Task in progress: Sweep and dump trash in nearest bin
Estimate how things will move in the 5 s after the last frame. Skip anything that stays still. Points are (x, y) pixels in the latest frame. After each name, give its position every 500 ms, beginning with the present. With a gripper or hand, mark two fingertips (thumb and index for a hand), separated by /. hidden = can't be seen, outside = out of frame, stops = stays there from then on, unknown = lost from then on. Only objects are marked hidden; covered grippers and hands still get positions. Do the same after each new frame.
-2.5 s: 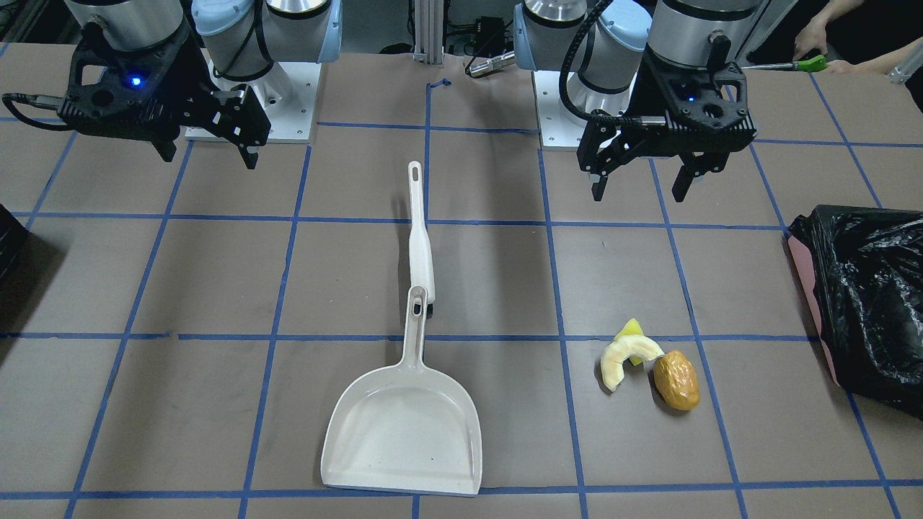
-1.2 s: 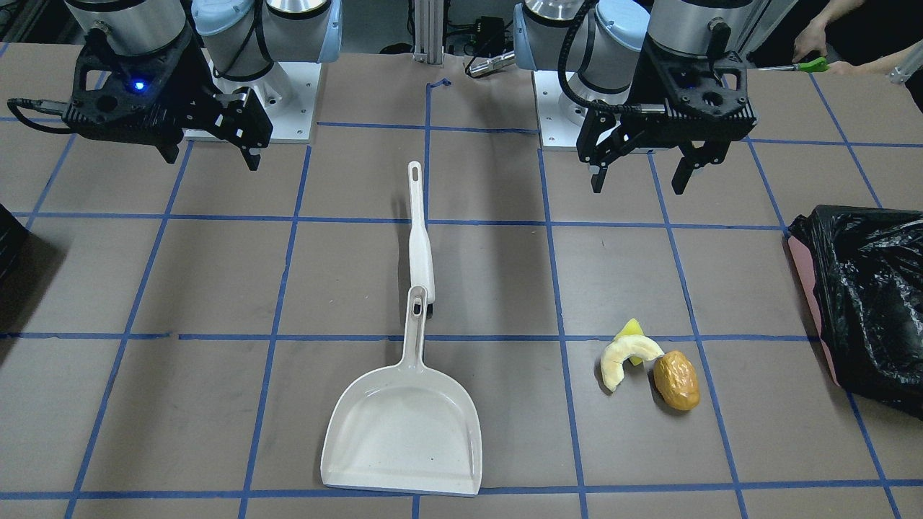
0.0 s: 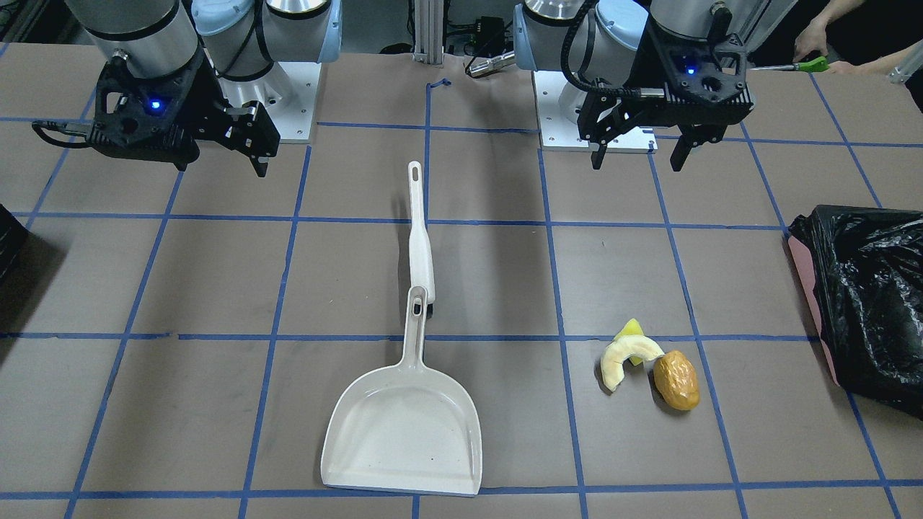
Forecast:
robot's left gripper: (669, 169)/(597, 168) (666, 167)/(595, 166) (666, 167)/(595, 166) (668, 168)/(597, 167) (669, 168)/(599, 166) (670, 167)/(600, 166) (673, 176)/(602, 175) (644, 276)/(575, 272) (541, 351)/(478, 343) (450, 364)/(393, 355) (430, 345)/(378, 337)
robot's right gripper: (260, 172)/(187, 165) (310, 171)/(240, 170) (383, 187)/(320, 190) (418, 197)/(362, 203) (425, 203)/(375, 207) (435, 212)/(387, 214) (439, 205)/(394, 207) (441, 201)/(405, 202) (439, 195)/(400, 196) stops

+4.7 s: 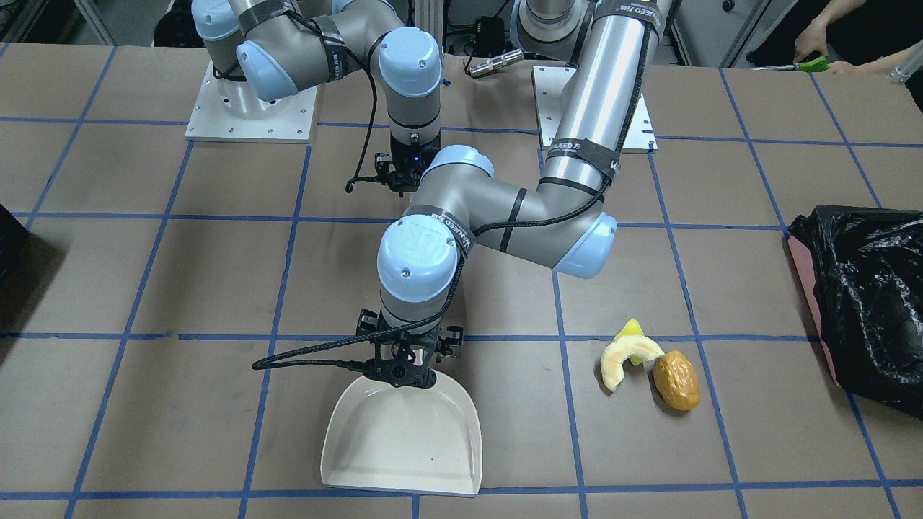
white hand brush: hidden hidden hidden hidden hidden hidden (392, 239) (375, 238) (349, 237) (320, 235) (298, 235)
white dustpan: (404, 414) (394, 413) (391, 414) (397, 418) (398, 417) (399, 417) (399, 417) (401, 416) (403, 415) (404, 416) (452, 411)
metal rod with green handle: (728, 66) (728, 66) (728, 66) (728, 66) (728, 66) (729, 66) (734, 62) (742, 53) (753, 42) (738, 21) hidden
hand on the left: (824, 53)/(798, 59) (824, 53)/(798, 59) (824, 53)/(798, 59) (823, 53)/(797, 59) (823, 53)/(797, 59) (823, 53)/(797, 59) (844, 43)/(824, 48) (850, 28)/(833, 33) (848, 11)/(832, 15) outside outside
hand on the right: (828, 63)/(819, 71) (828, 63)/(819, 71) (828, 63)/(819, 71) (828, 63)/(819, 71) (829, 63)/(820, 71) (829, 62)/(821, 71) (836, 61)/(826, 71) (844, 47)/(832, 59) (854, 26)/(838, 42) outside outside
robot's left gripper: (437, 356)/(382, 347) (429, 343)/(382, 335) (419, 337)/(401, 334) (434, 345)/(416, 341) (431, 342)/(426, 341) (441, 344)/(417, 338) (450, 343)/(408, 333) (448, 340)/(410, 333) (438, 339)/(420, 335) (440, 338)/(422, 334) (465, 351)/(446, 345)
robot's right gripper: (438, 194)/(402, 195) (435, 197)/(405, 197) (433, 198)/(406, 199) (432, 199)/(406, 199) (428, 199)/(415, 200) (427, 200)/(414, 200) (411, 200)/(397, 200) (380, 188)/(366, 187) (365, 182)/(350, 180) (343, 179)/(328, 176) (317, 178)/(302, 176)

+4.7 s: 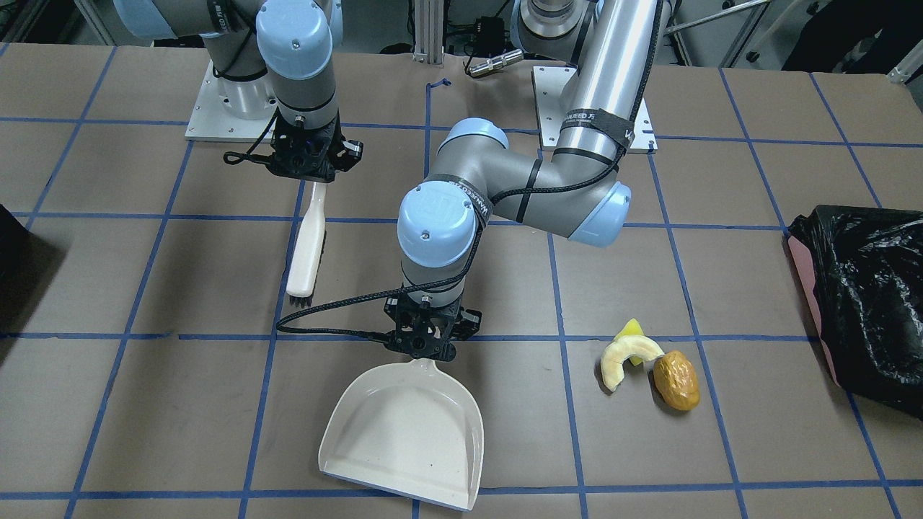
white hand brush: (309, 234) (292, 236) (275, 238) (300, 259) (363, 297) (426, 335) (478, 350) (525, 356) (554, 341) (574, 326) (588, 319)
white dustpan: (404, 417) (482, 407) (561, 397) (630, 387) (692, 377) (754, 367) (766, 365) (762, 365) stops
robot's left gripper: (441, 339)/(423, 335) (497, 356)/(478, 349) (613, 334)/(595, 321) (733, 323)/(718, 307) (840, 330)/(828, 312) (865, 353)/(855, 334) (851, 359)/(844, 341) (847, 363)/(841, 345) stops
robot's right gripper: (331, 178)/(317, 176) (312, 178)/(297, 176) (297, 177)/(281, 174) (297, 183)/(280, 181) (359, 220)/(341, 219) (436, 256)/(419, 255) (500, 278)/(484, 277) (559, 293)/(544, 288) (586, 290)/(572, 283) (609, 275)/(596, 269) (616, 272)/(603, 266)

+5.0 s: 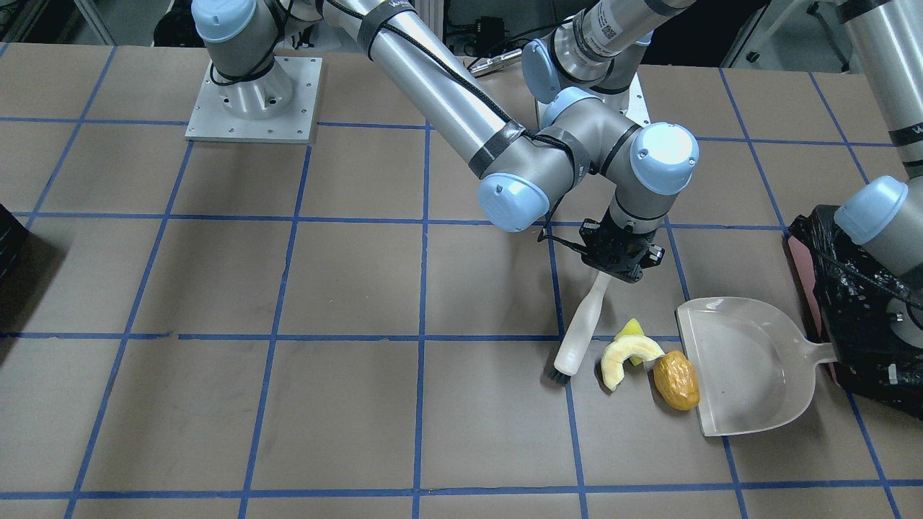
white hand brush: (586, 319) (617, 331) (648, 342) (676, 331) (705, 319) (716, 312) (690, 313) (622, 300) (533, 279) (457, 261) (440, 251)
yellow sponge piece: (630, 337) (648, 339) (667, 340) (697, 340) (728, 339) (747, 339) (743, 339) stops
pale curved food piece: (627, 359) (652, 362) (677, 365) (708, 372) (739, 379) (760, 383) stops
orange-brown bread roll: (676, 381) (687, 386) (698, 391) (711, 400) (724, 408) (733, 414) (733, 414) (735, 416) (739, 420) (742, 424) (736, 427)
robot's right gripper: (615, 272)/(602, 266) (633, 285)/(620, 280) (655, 292)/(641, 290) (675, 288)/(661, 288) (705, 274)/(690, 274) (720, 251)/(705, 252) (706, 245)/(690, 245) (636, 253)/(619, 251) (529, 223)/(512, 222) (464, 200)/(449, 199) (446, 194)/(432, 192)

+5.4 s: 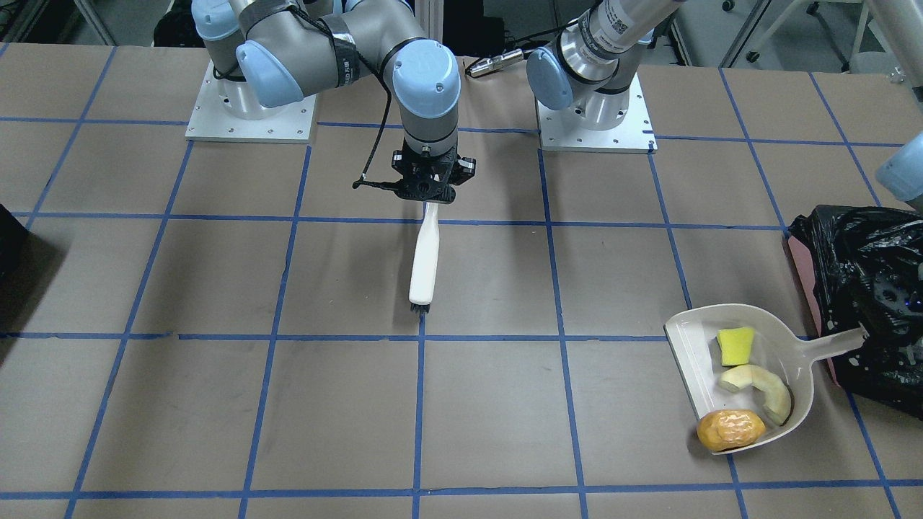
white dustpan: (750, 375) (748, 374) (745, 373) (743, 372) (742, 373) (743, 374) (746, 375) (756, 376) (782, 364) (808, 352) (863, 308)
yellow sponge piece: (736, 346) (734, 344) (732, 343) (731, 342) (730, 344) (731, 345) (734, 347) (744, 348) (765, 334) (787, 321) (850, 281)
pale curved food piece: (760, 389) (758, 388) (755, 386) (753, 386) (751, 387) (751, 388) (754, 390) (764, 391) (790, 378) (815, 365) hidden
orange-brown bread roll: (731, 430) (731, 427) (730, 425) (729, 424) (729, 424) (730, 425) (733, 428) (743, 430) (774, 417) (806, 405) (862, 364)
robot's left gripper: (832, 360)/(821, 343) (824, 358)/(815, 342) (821, 353)/(816, 344) (820, 353)/(816, 346) (826, 365)/(810, 336) (823, 362)/(812, 340) (828, 360)/(818, 341) (836, 361)/(825, 342) (836, 363)/(825, 344) (886, 328)/(872, 310) outside

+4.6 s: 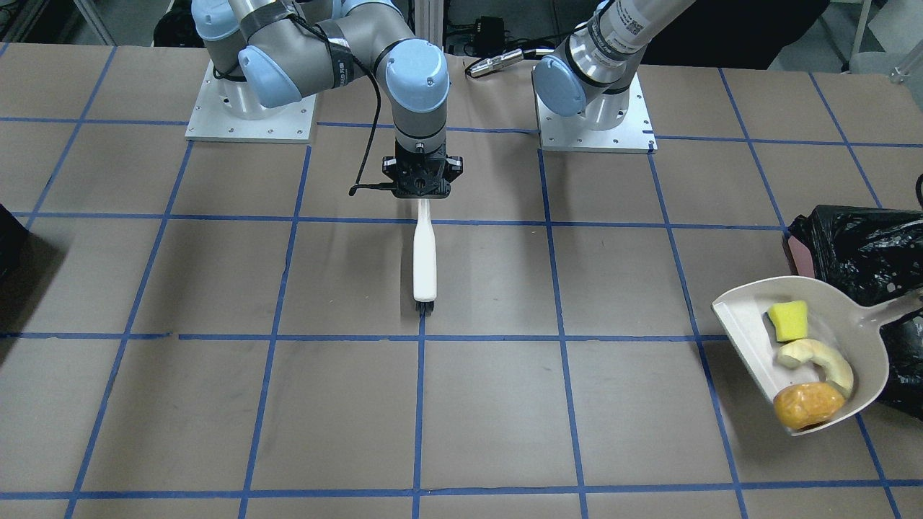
white dustpan: (810, 350) (869, 303) (922, 259) hidden hidden hidden (902, 353) (804, 402) (705, 451) (604, 455) (503, 441)
yellow sponge piece: (789, 320) (858, 277) (921, 237) (907, 239) (894, 246) (883, 259) (874, 270) hidden hidden hidden hidden
pale curved food piece: (818, 363) hidden hidden hidden (898, 323) stops
orange-brown bread roll: (809, 404) (868, 360) (921, 320) (892, 339) (876, 351) stops
robot's left gripper: (893, 323)/(878, 305) outside outside outside outside outside outside outside/(913, 346) (773, 386)/(748, 377) (598, 382)/(575, 377) (487, 363)/(465, 359)
robot's right gripper: (430, 193)/(417, 193) (430, 194)/(417, 193) (430, 194)/(416, 193) (432, 194)/(414, 193) (435, 196)/(413, 196) (443, 201)/(415, 201) (443, 204)/(401, 202) (366, 197)/(306, 200) (244, 194)/(162, 193) (244, 177)/(161, 176) (256, 168)/(173, 170)

